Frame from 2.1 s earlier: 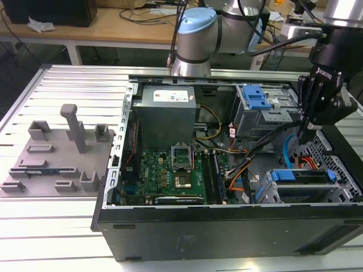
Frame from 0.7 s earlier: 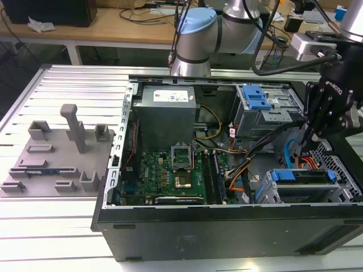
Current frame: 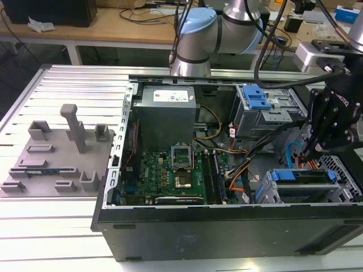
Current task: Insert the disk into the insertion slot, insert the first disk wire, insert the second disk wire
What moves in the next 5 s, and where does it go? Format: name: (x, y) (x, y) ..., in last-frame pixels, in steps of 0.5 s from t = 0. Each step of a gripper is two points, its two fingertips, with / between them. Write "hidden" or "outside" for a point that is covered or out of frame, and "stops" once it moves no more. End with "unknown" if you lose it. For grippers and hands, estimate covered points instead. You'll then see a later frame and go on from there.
gripper: (311, 151)/(313, 154) (310, 155)/(312, 158) (311, 160)/(313, 163) (311, 161)/(313, 164) stops

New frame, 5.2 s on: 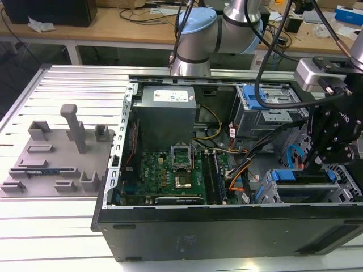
gripper: (311, 163)/(313, 166) (312, 163)/(313, 166) (312, 164)/(313, 167) (312, 164)/(313, 167) (311, 165)/(313, 168) (311, 165)/(312, 168) (310, 166)/(312, 169) (310, 167)/(312, 170) (310, 169)/(312, 171) (310, 169)/(311, 172) (309, 164)/(314, 174)

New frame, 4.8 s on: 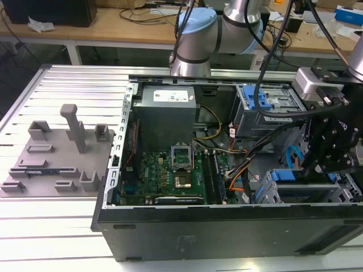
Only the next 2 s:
gripper: (309, 167)/(312, 173) (312, 161)/(316, 170) (317, 155)/(321, 161) (322, 149)/(322, 150) (322, 149)/(322, 150)

